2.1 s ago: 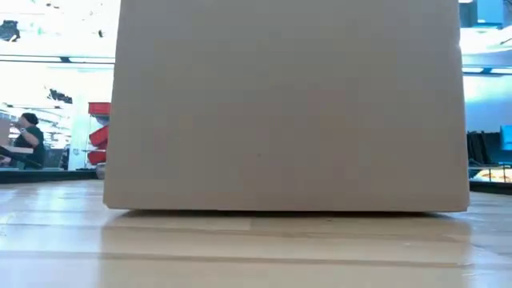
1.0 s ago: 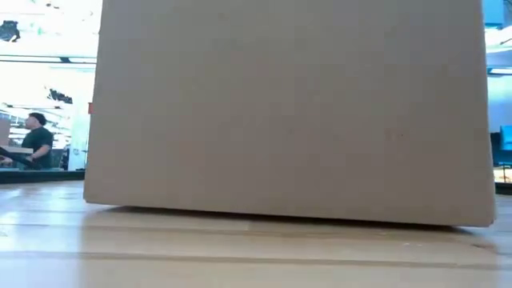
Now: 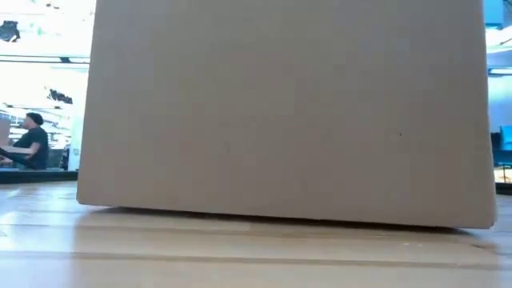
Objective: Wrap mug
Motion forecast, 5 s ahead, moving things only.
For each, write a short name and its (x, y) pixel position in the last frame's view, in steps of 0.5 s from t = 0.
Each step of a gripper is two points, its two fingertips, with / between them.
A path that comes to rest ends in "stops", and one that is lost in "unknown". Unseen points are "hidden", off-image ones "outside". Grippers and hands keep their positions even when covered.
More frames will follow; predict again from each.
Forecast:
brown cardboard box: (287, 61) (286, 63) (284, 66) (282, 69) (272, 70) (282, 70) (284, 71) (281, 72) (270, 91) (256, 105) (259, 110)

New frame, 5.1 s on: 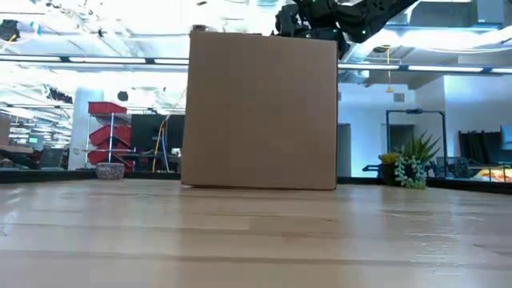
brown cardboard box: (261, 110) (256, 109) (251, 108) (247, 109) stops
left gripper: outside outside outside (216, 9)/(220, 5) (217, 12)/(221, 8) (218, 16)/(222, 12) (222, 20)/(225, 16) (226, 22)/(230, 18) outside outside outside
right gripper: (265, 43)/(265, 39) (258, 34)/(258, 30) (252, 24)/(252, 21) (250, 32)/(250, 29) (251, 38)/(251, 35) stops

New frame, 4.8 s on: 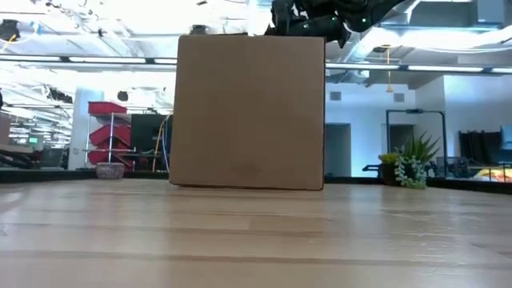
left gripper: outside outside (110, 1)/(112, 0) (118, 12)/(119, 8) (132, 43)/(132, 39) (139, 62)/(139, 58) (139, 67)/(139, 62) (140, 72)/(140, 66) stops
right gripper: (253, 41)/(253, 38) (252, 40)/(252, 37) (251, 38)/(251, 35) (268, 19)/(268, 15) (314, 4)/(315, 1) (346, 18)/(347, 15) (360, 44)/(361, 41) (375, 71)/(375, 67) (390, 73)/(390, 69) (397, 77)/(397, 73) (392, 91)/(392, 88)

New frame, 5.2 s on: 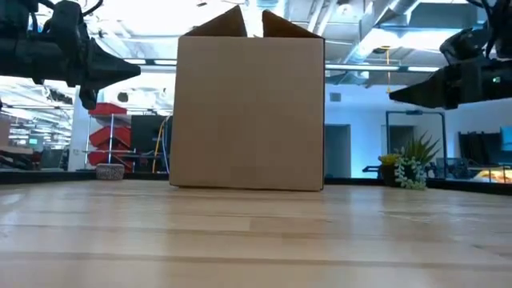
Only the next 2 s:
left gripper: (140, 73)/(140, 67) (135, 67)/(135, 61) (132, 62)/(131, 57) stops

